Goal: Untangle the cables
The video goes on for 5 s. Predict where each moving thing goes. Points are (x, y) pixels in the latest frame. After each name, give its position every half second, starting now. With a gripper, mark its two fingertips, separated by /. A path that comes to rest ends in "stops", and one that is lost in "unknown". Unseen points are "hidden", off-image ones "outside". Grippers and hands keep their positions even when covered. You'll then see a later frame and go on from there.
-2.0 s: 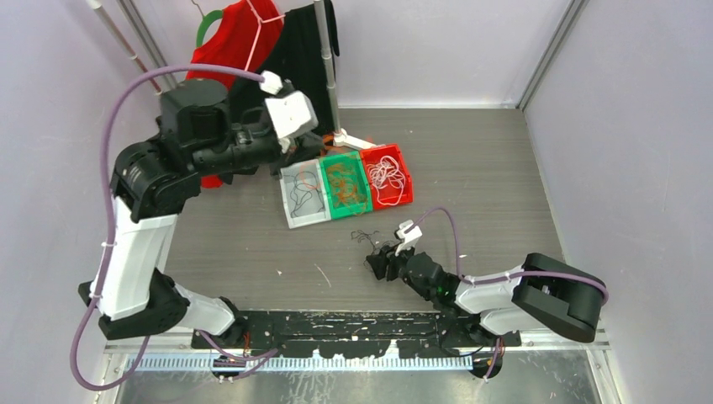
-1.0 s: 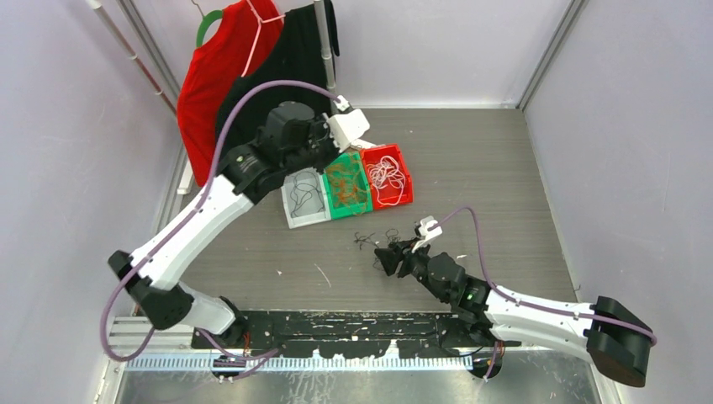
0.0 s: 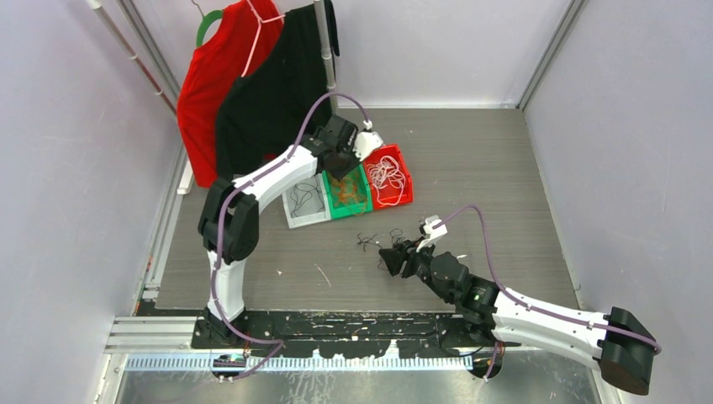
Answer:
thin black cable: (380, 246) (382, 245) (377, 251) (355, 252) (351, 247) (337, 238) (324, 239) (315, 239) (304, 245) (351, 259) (316, 277)
thin black cable: (385, 243) (387, 242) (380, 245) (357, 242) (354, 236) (342, 232) (332, 234) (326, 233) (347, 227) (349, 233) (328, 238)
robot's left gripper: (345, 172)/(345, 173) (338, 158)/(354, 183) (339, 209)/(343, 233) (337, 233)/(347, 244) (347, 235)/(350, 236) (331, 230)/(332, 231) (314, 230)/(314, 231) (307, 231)/(307, 232) (292, 241)/(293, 242) (283, 237)/(292, 270) (294, 210)/(303, 249)
robot's right gripper: (380, 250)/(393, 245) (380, 248)/(393, 243) (371, 243)/(380, 238) (351, 239)/(358, 234) (346, 228)/(351, 224) (360, 225)/(365, 221) (349, 242)/(362, 231) (341, 239)/(342, 238) (378, 223)/(379, 222) (368, 222)/(368, 222) (341, 232)/(341, 231)

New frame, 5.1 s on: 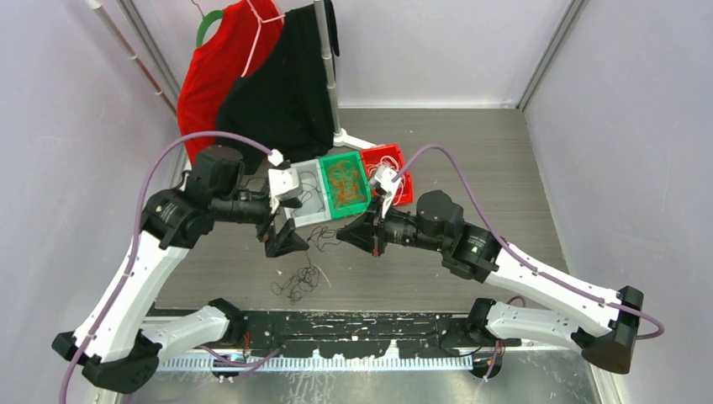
thin black cable: (297, 282) (305, 276) (306, 267) (302, 257) (302, 248) (313, 249) stops
thin black cable: (321, 239) (307, 245) (302, 238) (303, 221) (303, 204) (300, 190) stops
robot's left gripper: (303, 207)/(310, 245) (320, 224)/(321, 241) (318, 211)/(318, 213) (322, 198)/(322, 200) (320, 174)/(320, 176) (305, 146)/(306, 148) (307, 168)/(307, 169) (308, 165)/(309, 166) (298, 165)/(307, 174) (284, 142)/(308, 163) (244, 169)/(272, 184)
robot's right gripper: (337, 233)/(337, 233) (325, 232)/(326, 232) (328, 238)/(338, 218) (293, 240)/(305, 215) (288, 241)/(295, 228) (315, 252)/(325, 241) (354, 225)/(367, 218) (366, 227)/(379, 222) (365, 225)/(378, 219) (340, 237)/(358, 224) (315, 251)/(324, 241)

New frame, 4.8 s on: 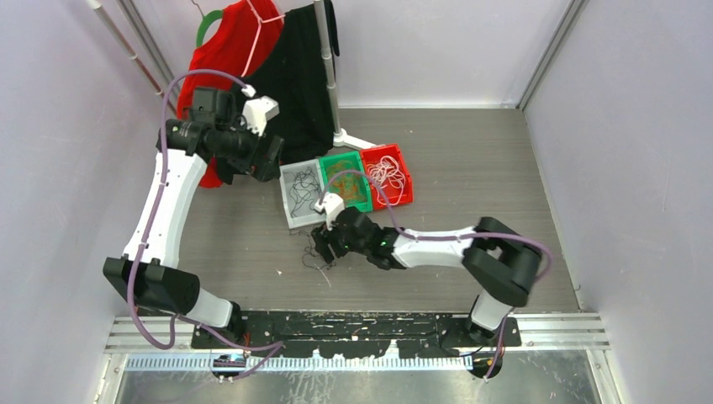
thin black cable: (315, 249) (317, 254) (318, 255) (319, 257) (319, 258) (319, 259) (316, 254) (305, 228) (304, 204) (304, 197) (304, 196)
robot's left gripper: (254, 157)/(281, 174) (230, 177)/(258, 191) (219, 188)/(248, 201) (217, 191)/(246, 204) (214, 191)/(243, 204) (210, 191)/(240, 204) (209, 190)/(239, 204) (208, 190)/(238, 204) (208, 190)/(237, 204) (208, 190)/(237, 203) (214, 194)/(243, 204)
robot's right gripper: (317, 248)/(332, 233) (320, 248)/(320, 248) (303, 225)/(317, 210) (321, 257)/(332, 246) (321, 247)/(321, 247) (308, 247)/(323, 229) (318, 249)/(323, 244) (307, 221)/(307, 220) (311, 174)/(311, 174) (302, 182)/(305, 179) (294, 184)/(313, 165)

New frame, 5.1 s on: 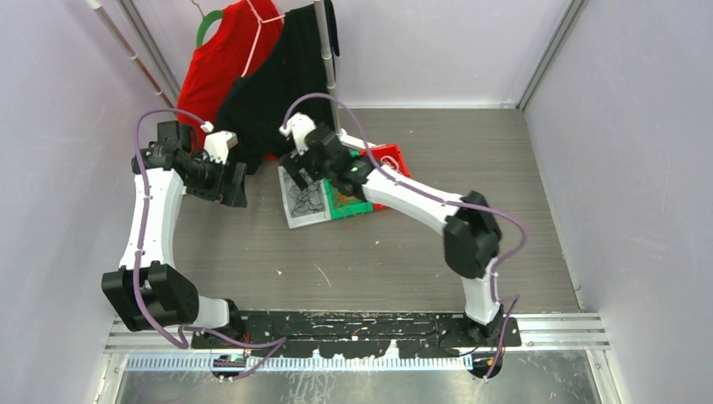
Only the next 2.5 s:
robot's left gripper: (217, 195)/(246, 203) (244, 218)/(271, 222) (248, 205)/(274, 208) (241, 197)/(268, 200) (247, 192)/(275, 196) (246, 195)/(275, 199)
robot's right gripper: (296, 172)/(320, 151) (424, 163)/(458, 167) (477, 195)/(506, 212) (469, 193)/(498, 206) stops

